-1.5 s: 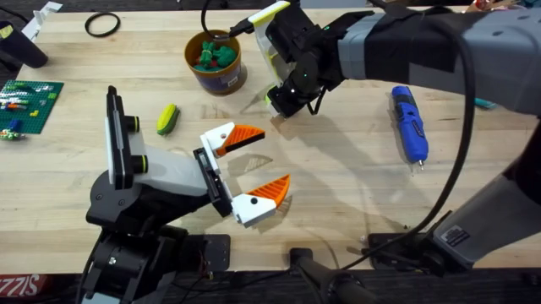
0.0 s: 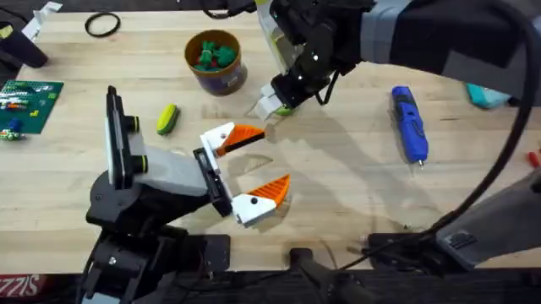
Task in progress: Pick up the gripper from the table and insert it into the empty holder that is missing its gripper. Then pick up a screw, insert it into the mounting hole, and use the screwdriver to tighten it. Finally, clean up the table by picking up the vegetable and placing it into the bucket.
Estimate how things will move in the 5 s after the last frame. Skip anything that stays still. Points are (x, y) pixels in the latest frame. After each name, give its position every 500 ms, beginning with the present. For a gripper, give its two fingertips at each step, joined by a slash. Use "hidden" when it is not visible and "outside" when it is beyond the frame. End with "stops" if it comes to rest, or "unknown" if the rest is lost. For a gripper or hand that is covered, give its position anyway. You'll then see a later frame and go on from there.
robot's right gripper: (268, 112)/(297, 92) (275, 112)/(291, 101) (275, 109)/(292, 98) (274, 111)/(291, 99) (284, 106)/(284, 106) (284, 106)/(284, 106) (285, 90)/(285, 90) (290, 75)/(290, 75) (250, 84)/(250, 84) (211, 120)/(211, 120) (215, 118)/(215, 118)

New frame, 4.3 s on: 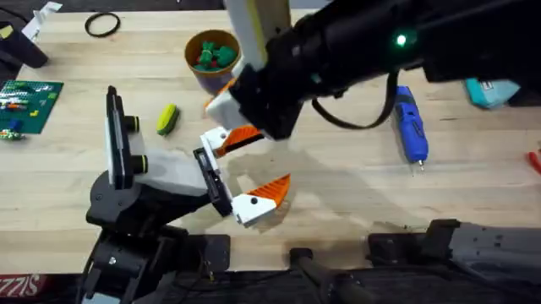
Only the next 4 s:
robot's right gripper: (215, 104)/(215, 104) (214, 119)/(214, 119) (216, 126)/(216, 126) (221, 126)/(221, 126) (218, 129)/(218, 129) (224, 133)/(224, 133) (218, 129)/(218, 129) (218, 132)/(218, 132) (226, 136)/(226, 136)

